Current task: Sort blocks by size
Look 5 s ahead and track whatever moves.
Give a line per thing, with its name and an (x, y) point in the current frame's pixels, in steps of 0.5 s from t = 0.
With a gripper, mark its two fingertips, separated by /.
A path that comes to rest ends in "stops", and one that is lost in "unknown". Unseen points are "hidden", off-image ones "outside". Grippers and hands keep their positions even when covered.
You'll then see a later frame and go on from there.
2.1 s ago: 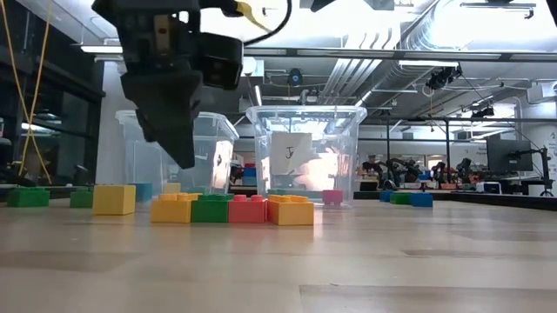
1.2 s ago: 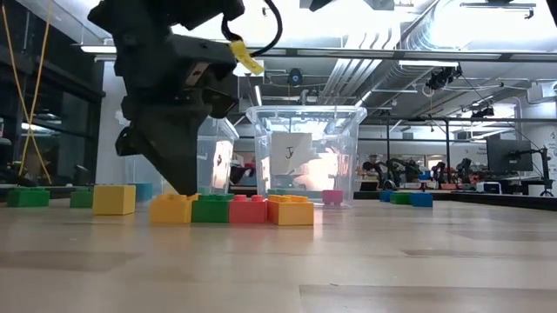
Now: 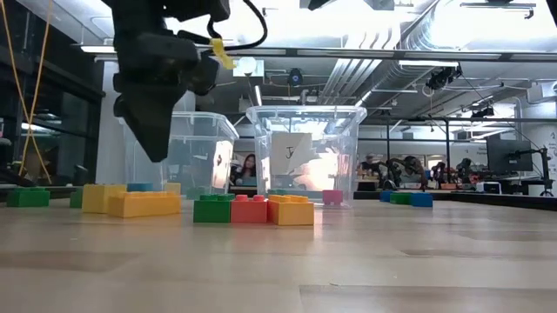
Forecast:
long yellow block: (144, 204) (144, 204) (144, 204) (159, 167) (195, 74) (257, 56) (307, 107) (302, 197) stops
robot's left gripper: (157, 161)/(161, 158) (163, 168)/(183, 160) (153, 184)/(177, 182) (153, 213)/(169, 216) (203, 109)/(210, 103) (254, 47)/(259, 40) (302, 71)/(314, 51) (169, 58)/(173, 31) (55, 154)/(64, 150) (92, 182)/(110, 183) (97, 186)/(102, 190)
robot's right gripper: outside/(310, 10) outside/(310, 10) outside/(310, 10) outside/(310, 10) outside/(310, 10) outside outside outside outside outside outside

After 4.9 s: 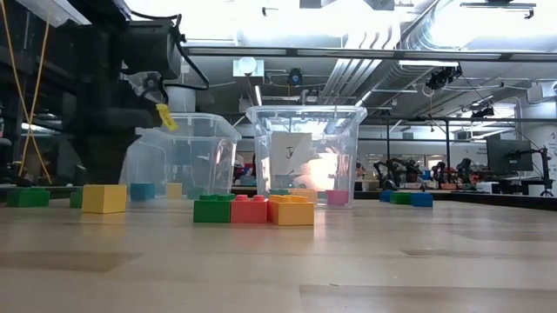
small green block: (84, 198) (84, 198) (86, 198) (183, 52) (184, 105) (173, 154) (165, 192) stops
long yellow block: hidden hidden hidden hidden hidden hidden hidden hidden (31, 183) (115, 104) (171, 102)
robot's left gripper: (100, 185)/(110, 188) (92, 195)/(91, 200) (85, 202)/(84, 205) (188, 60)/(190, 51) (182, 102)/(191, 99) (155, 32)/outside outside outside outside (131, 70)/(129, 65) (172, 96)/(177, 96)
robot's right gripper: outside outside outside outside outside outside outside outside stops

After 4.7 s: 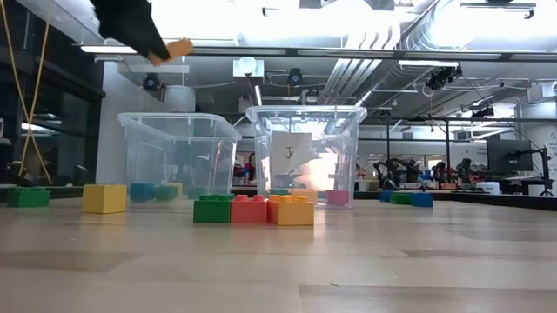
long yellow block: (171, 51) (171, 136) (172, 187) (175, 188) (179, 190) stops
long blue block: (421, 199) (421, 199) (421, 199) (421, 199) (421, 199) (421, 199) (421, 199) (407, 160) (352, 103) (313, 122) (305, 194)
robot's left gripper: (163, 64)/(166, 62) (171, 101)/(179, 100) (201, 37)/(205, 14) (208, 17)/outside outside outside outside outside outside outside (197, 27)/(206, 8)
robot's right gripper: outside/(324, 0) outside/(320, 6) (332, 16)/(353, 26) (419, 134)/(455, 136) (401, 186)/(438, 190) (403, 196)/(440, 197) (411, 213)/(442, 212) (421, 174)/(436, 175) (329, 89)/(337, 101) (304, 95)/(319, 106) (297, 48)/(317, 69)

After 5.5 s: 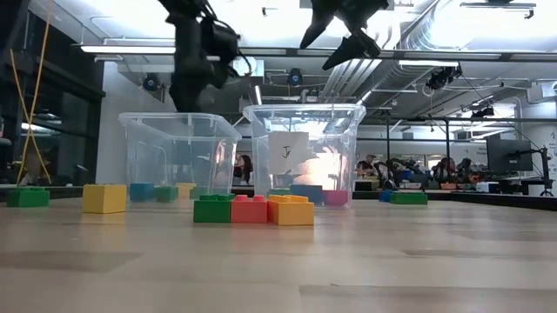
long yellow block: (179, 190) (179, 190) (178, 190) (179, 191) (179, 191) (176, 191) (170, 191) (167, 187) (190, 150) (273, 57) (294, 159)
robot's left gripper: (184, 123)/(189, 120) (181, 156)/(177, 155) (180, 171)/(176, 173) (175, 179)/(168, 179) (173, 187)/(166, 188) (176, 179)/(168, 185) (183, 168)/(185, 169) (161, 189)/(162, 192) (182, 148)/(183, 148) (280, 54)/(282, 52) (316, 95)/(325, 87)
robot's right gripper: (301, 49)/(322, 69) (302, 50)/(323, 70) (302, 49)/(323, 70) (302, 50)/(324, 70) (305, 53)/(326, 73) (306, 55)/(327, 74) (306, 56)/(327, 74) (306, 56)/(327, 74) (305, 54)/(327, 73) outside (354, 31)/(376, 44)

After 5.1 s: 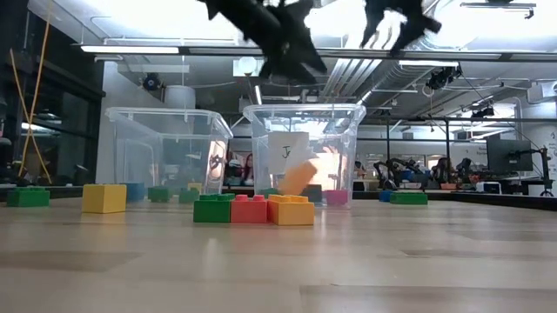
long yellow block: (298, 179) (305, 197) (305, 198) (305, 198) (305, 198) (302, 198) (302, 198) (298, 198) (292, 198) (292, 198) (287, 198)
long blue block: (305, 194) (305, 194) (305, 194) (305, 194) (305, 194) (304, 194) (304, 194) (300, 194) (296, 193) (296, 193) (290, 193)
long green block: (409, 198) (409, 198) (409, 198) (409, 198) (391, 197) (359, 197) stops
clear plastic bin with paper label: (304, 155) (304, 155) (304, 155) (304, 155) (303, 155) (300, 155) (300, 155) (297, 155) (292, 156) (292, 156) (287, 156)
small red block: hidden hidden hidden hidden (419, 197) (447, 197) stops
robot's left gripper: (313, 80)/(322, 70) outside outside outside outside outside outside outside outside outside outside
robot's right gripper: (363, 53)/(387, 62) (406, 162)/(434, 167) (422, 180)/(417, 175) (431, 210)/(420, 204) (434, 207)/(434, 207) (414, 164)/(414, 164) (385, 167)/(388, 169) (366, 186)/(357, 184) (357, 164)/(356, 161) (367, 177)/(368, 178) (356, 190)/(356, 190)

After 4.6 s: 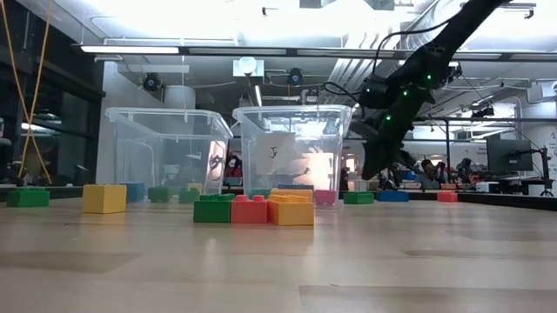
long yellow block: (292, 198) (285, 198) (285, 198) (285, 198) (285, 198) (285, 198) (283, 198) (280, 198) stops
long blue block: (296, 193) (288, 193) stops
long green block: (359, 197) (360, 197) (405, 199) (410, 199) (415, 200) (419, 200) (381, 161) (343, 122) (311, 111) (304, 189) (297, 193)
clear plastic bin with paper label: (292, 156) (285, 156) (285, 156) (285, 156) (285, 156) (285, 156) (283, 156) stops
robot's right gripper: (362, 181)/(363, 182) (359, 194)/(359, 194) (402, 195)/(402, 195) (406, 155)/(406, 155) (395, 166)/(416, 170) (403, 201)/(434, 200) (414, 209)/(428, 207) (358, 116)/(368, 120) (296, 88)/(303, 99) (295, 37)/(304, 71) (533, 41)/(545, 74)

